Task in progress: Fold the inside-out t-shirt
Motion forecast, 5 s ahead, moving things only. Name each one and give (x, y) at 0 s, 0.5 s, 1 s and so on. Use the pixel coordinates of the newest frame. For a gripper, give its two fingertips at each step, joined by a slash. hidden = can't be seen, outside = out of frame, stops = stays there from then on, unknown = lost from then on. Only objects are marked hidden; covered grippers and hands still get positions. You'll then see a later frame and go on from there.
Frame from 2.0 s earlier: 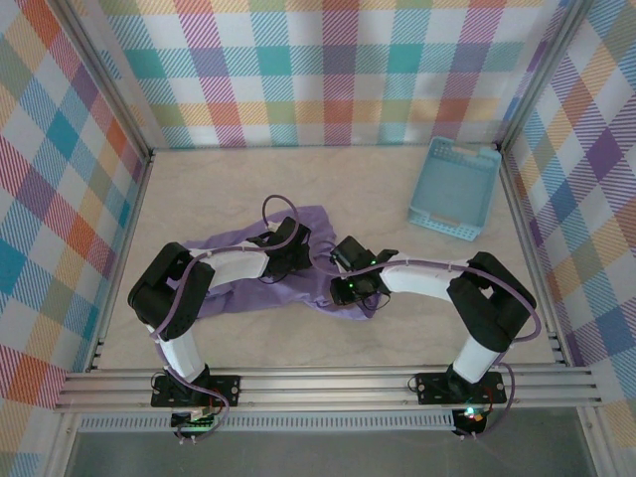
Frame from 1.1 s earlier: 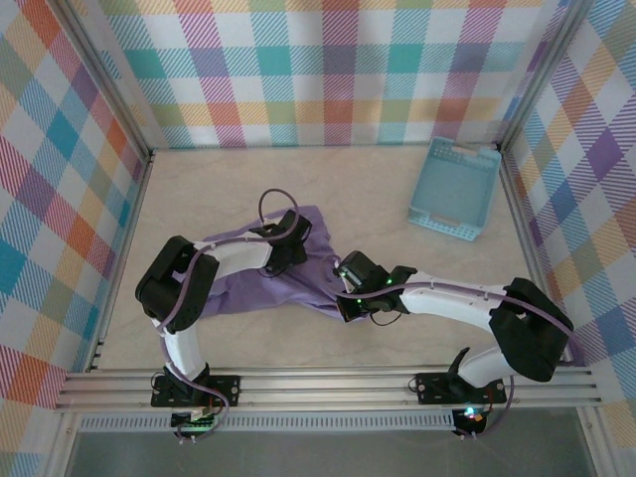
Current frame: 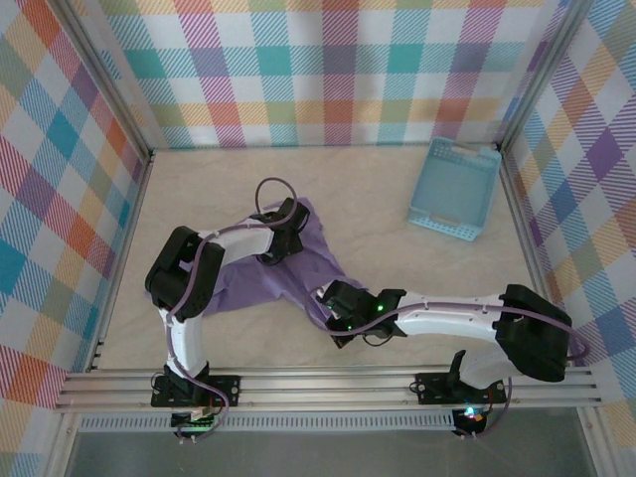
robot's left gripper: (271, 251)/(290, 244) (273, 255)/(292, 250) (276, 259)/(295, 255) (274, 263)/(294, 259) (270, 262)/(290, 258) (285, 259)/(308, 261) (322, 303)/(344, 315) (320, 312)/(336, 320) (318, 313)/(325, 316) (309, 324)/(314, 326) (303, 321)/(317, 328)
robot's right gripper: (332, 327)/(333, 327) (345, 296)/(359, 290) (353, 282)/(368, 278) (362, 289)/(367, 287) (378, 293)/(378, 293) (379, 300)/(380, 300) (375, 291)/(376, 291) (376, 289)/(377, 289) (377, 291)/(378, 291) (382, 301)/(383, 301) (373, 302)/(388, 302)

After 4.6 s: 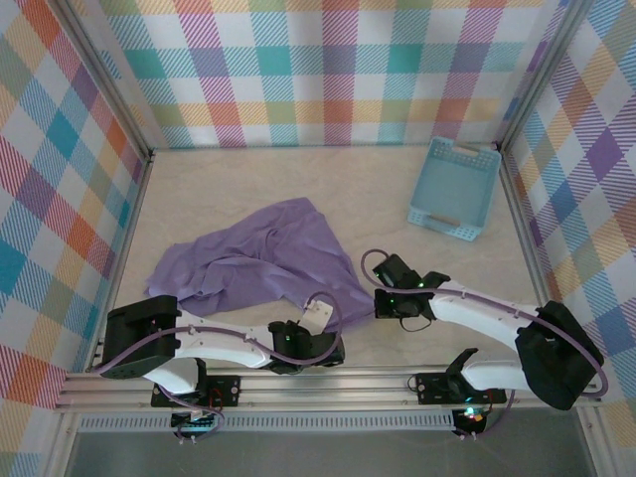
purple t-shirt: (266, 266) (268, 266) (270, 265) (285, 258) (304, 247) (310, 245) (307, 231) (304, 230) (301, 237) (298, 243) (298, 243)
robot's left gripper: (308, 327)/(315, 330) (296, 311)/(312, 316) (230, 292)/(252, 286) (242, 284)/(262, 277) (249, 266)/(269, 260) (208, 297)/(227, 285) (211, 265)/(211, 265) (200, 271)/(202, 269) (201, 256)/(207, 252) (197, 252)/(214, 241) (210, 273)/(223, 266)
robot's right gripper: (382, 306)/(384, 306) (371, 294)/(386, 294) (346, 261)/(359, 260) (368, 254)/(369, 255) (389, 244)/(390, 244) (401, 248)/(402, 248) (404, 239)/(404, 239) (409, 221)/(410, 221) (398, 206)/(399, 207) (384, 191)/(393, 193) (385, 219)/(402, 223)

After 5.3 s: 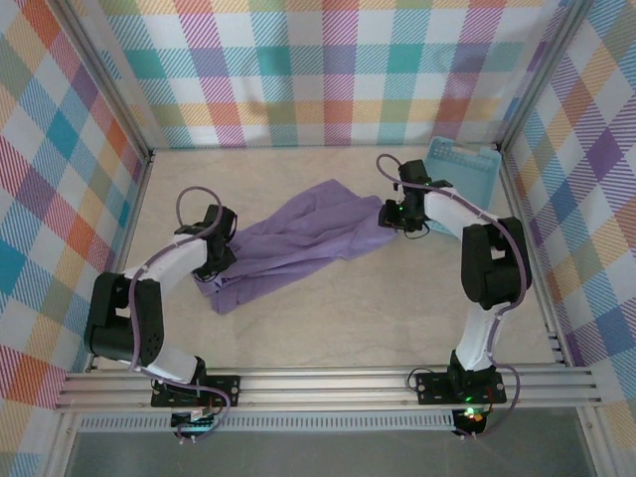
purple t-shirt: (297, 243) (297, 243) (315, 247) (316, 247) (316, 247) (316, 247) (315, 247) (311, 248) (301, 248) (290, 249) (284, 249)
robot's left gripper: (208, 268)/(214, 266) (203, 248)/(203, 248) (213, 256)/(215, 254) (203, 261)/(216, 251) (225, 293)/(237, 283) (234, 280)/(242, 273) (229, 275)/(229, 275) (203, 251)/(203, 251) (170, 257)/(170, 257) (165, 261)/(165, 261) (165, 261)/(166, 261)
robot's right gripper: (383, 223)/(395, 226) (404, 211)/(404, 211) (423, 219)/(424, 219) (403, 216)/(404, 216) (399, 209)/(400, 209) (398, 210)/(398, 210) (401, 210)/(402, 210) (381, 204)/(382, 204) (378, 213)/(388, 215) (370, 228)/(380, 231) (372, 240)/(384, 243)

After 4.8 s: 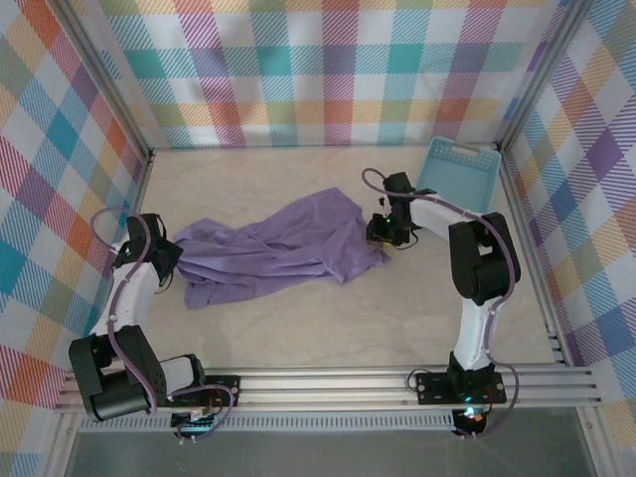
purple t-shirt: (284, 249) (284, 249) (284, 234) (289, 214) (311, 223) (301, 225) (299, 167) (296, 132) (285, 156) (283, 107) (294, 123)
robot's left gripper: (165, 261)/(165, 261) (166, 261)/(166, 261) (167, 239)/(167, 239) (132, 188)/(133, 188) (146, 169)/(146, 169) (168, 157)/(168, 157) (119, 78)/(119, 78) (103, 80)/(103, 80) (138, 87)/(138, 87) (106, 20)/(106, 20) (150, 101)/(151, 101)
robot's right gripper: (371, 239)/(382, 241) (379, 242)/(382, 243) (405, 201)/(406, 201) (481, 145)/(482, 145) (488, 101)/(490, 101) (419, 86)/(420, 86) (485, 14)/(486, 14) (504, 3)/(505, 3) (454, 27)/(455, 27) outside (448, 40)/(449, 40)

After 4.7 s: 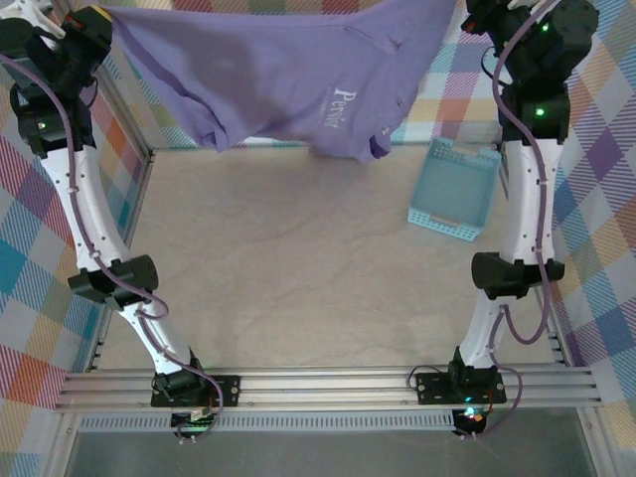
purple t-shirt: (284, 74) (301, 156) (315, 224) (316, 235) (318, 245) (318, 246) (318, 246) (320, 248) (326, 252) (332, 257) (338, 262)
robot's left gripper: (99, 12)/(99, 12) (203, 168)/(203, 167) (216, 278)/(216, 278) (194, 299)/(194, 299) (174, 314)/(186, 291) (227, 263)/(248, 246) (233, 270)/(255, 254) (202, 193)/(221, 173) (216, 189)/(230, 176) (226, 189)/(231, 183) (219, 191)/(219, 191)
robot's right gripper: outside (431, 130)/(431, 130) (429, 264)/(430, 264) (443, 301)/(443, 302) (452, 291)/(468, 309) (377, 240)/(400, 249) (342, 236)/(364, 241) (360, 246)/(380, 253) (367, 253)/(388, 261) (369, 254)/(389, 262) (373, 257)/(394, 265)

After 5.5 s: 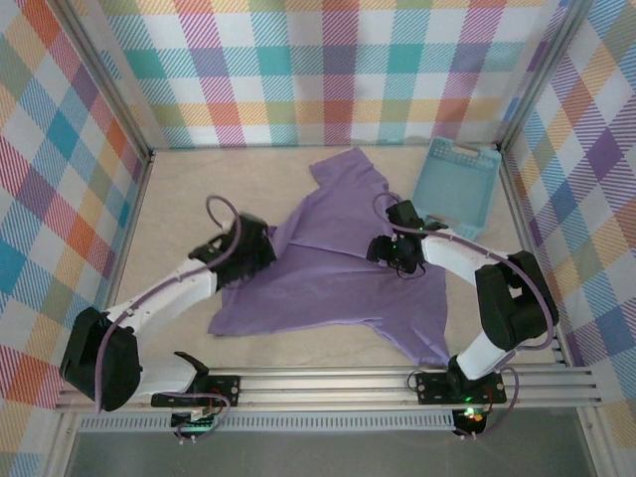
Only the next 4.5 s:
robot's left gripper: (264, 253)/(265, 253) (239, 276)/(253, 269) (254, 289)/(266, 286) (229, 293)/(236, 290) (255, 288)/(275, 285) (243, 297)/(258, 297) (224, 302)/(230, 300) (239, 302)/(250, 299) (242, 293)/(249, 291) (228, 283)/(228, 283)
robot's right gripper: (373, 256)/(396, 263) (327, 226)/(348, 228) (312, 232)/(330, 232) (338, 228)/(344, 228) (337, 227)/(343, 228) (338, 227)/(345, 228) (345, 226)/(348, 226) (345, 226)/(348, 226) (346, 226)/(349, 226) (350, 238)/(350, 238)

